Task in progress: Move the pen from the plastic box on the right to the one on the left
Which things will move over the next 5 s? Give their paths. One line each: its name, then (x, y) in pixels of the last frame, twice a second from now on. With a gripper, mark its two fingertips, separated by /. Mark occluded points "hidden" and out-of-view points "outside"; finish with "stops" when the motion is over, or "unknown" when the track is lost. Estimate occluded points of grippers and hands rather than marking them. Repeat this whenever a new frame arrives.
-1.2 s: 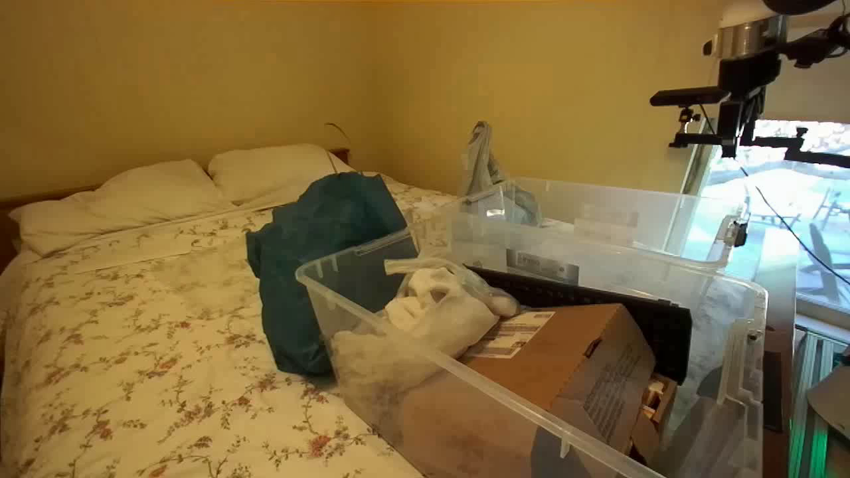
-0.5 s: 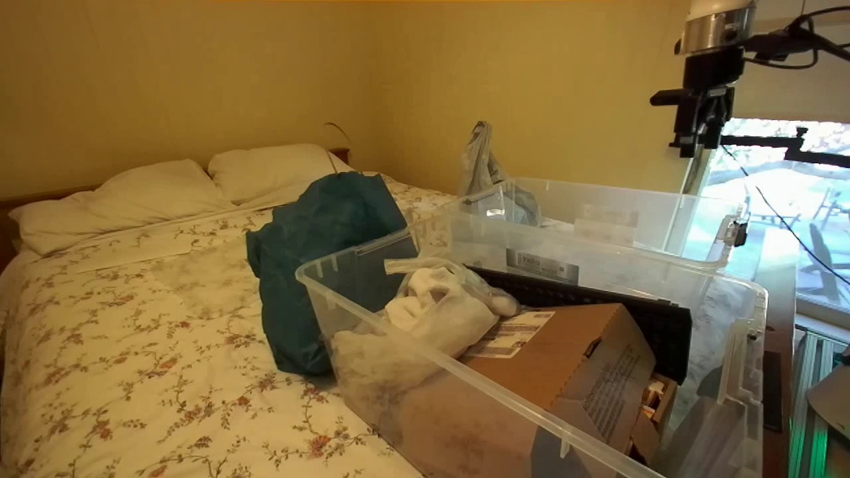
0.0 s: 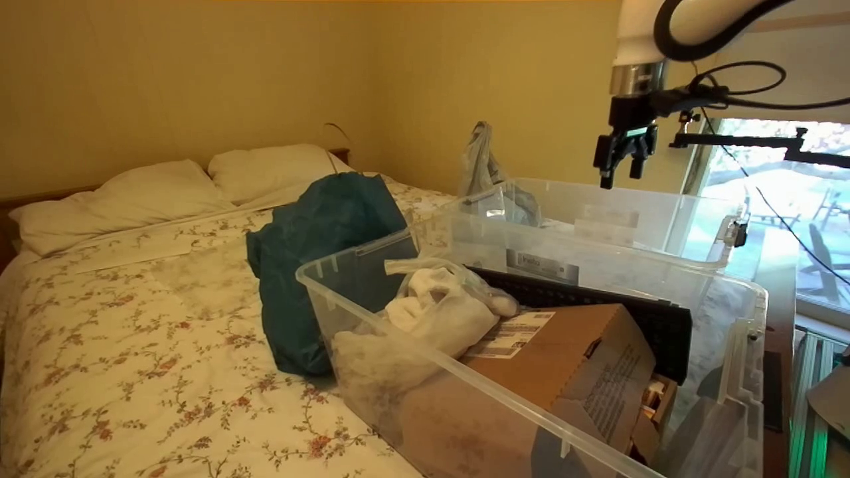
gripper: (635, 177)/(607, 186) (625, 189)/(598, 201) (608, 250)/(579, 264) (596, 274)/(565, 287) (595, 283)/(567, 291) (592, 291)/(562, 293) (579, 293)/(549, 294) (583, 287)/(553, 293) (575, 291)/(557, 295) (570, 292)/(565, 293) (584, 281)/(579, 283)

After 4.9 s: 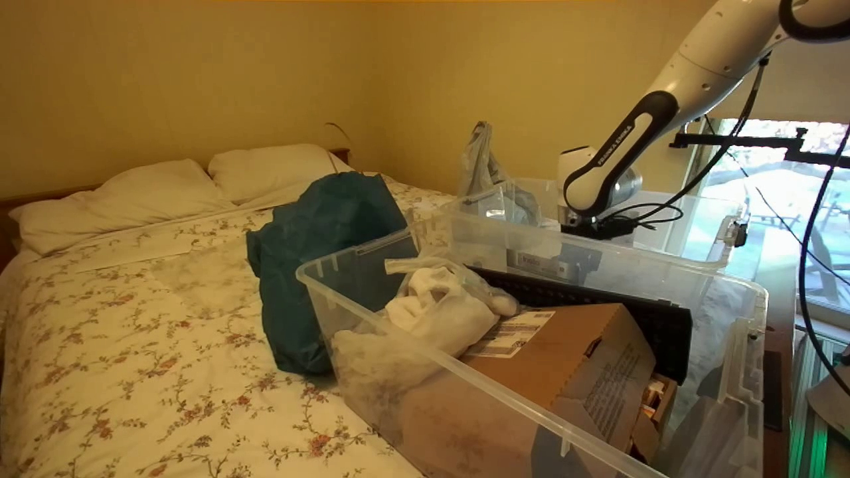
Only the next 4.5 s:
blue pen: hidden (594, 262) (599, 246) (606, 230) (611, 201) (616, 168) (613, 186) (547, 197) (495, 323) hidden
gripper: (581, 285)/(576, 286) (599, 256)/(593, 257) (608, 233)/(602, 234) (607, 231)/(602, 231) (586, 190)/(583, 189) (600, 165)/(600, 164) (599, 186)/(603, 188) (533, 199)/(538, 201) (515, 225)/(527, 233) (520, 183)/(524, 188)

